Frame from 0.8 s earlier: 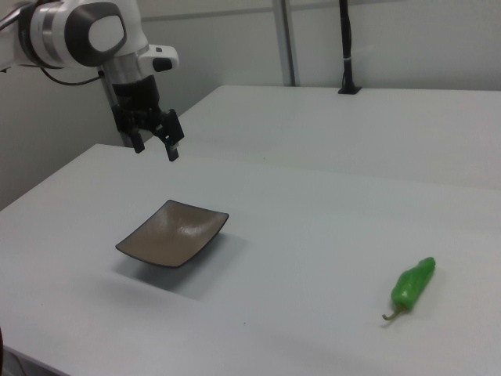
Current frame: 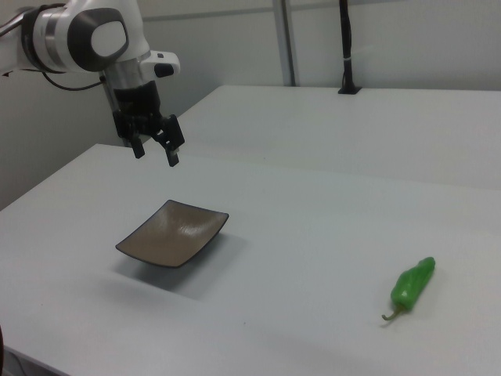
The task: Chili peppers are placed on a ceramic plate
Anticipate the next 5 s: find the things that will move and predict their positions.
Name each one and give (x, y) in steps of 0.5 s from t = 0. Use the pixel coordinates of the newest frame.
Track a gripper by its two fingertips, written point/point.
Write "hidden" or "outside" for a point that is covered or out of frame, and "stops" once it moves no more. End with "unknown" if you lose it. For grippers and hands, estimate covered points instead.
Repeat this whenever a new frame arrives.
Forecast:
green chili pepper: (412, 286) (412, 286) (412, 286) (412, 286) (412, 286) (412, 286) (412, 286) (411, 283) (409, 279) (372, 257) (287, 210)
gripper: (174, 165)/(143, 157) (185, 165)/(154, 157) (244, 171)/(206, 165) (312, 189)/(271, 182) (377, 224)/(334, 216) (417, 256)/(373, 247) (427, 291)/(384, 280) (431, 299)/(392, 289) (424, 301)/(403, 295) (392, 267)/(372, 263) (291, 203)/(272, 200)

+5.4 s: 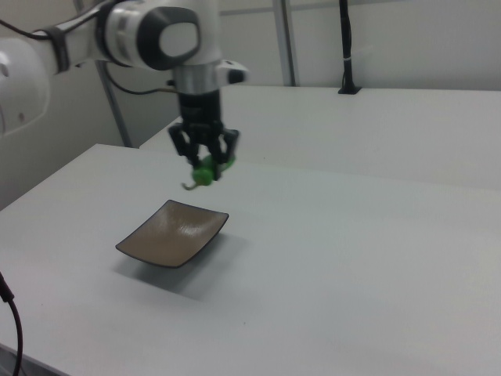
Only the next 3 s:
green chili pepper: (211, 168) (190, 189) (178, 208) (178, 223) (179, 234) stops
gripper: (217, 179)/(199, 176) (170, 196)/(158, 191) (177, 224)/(169, 218) (172, 240)/(164, 233) (175, 239)/(161, 224) (172, 189)/(155, 173) (163, 151)/(143, 136)

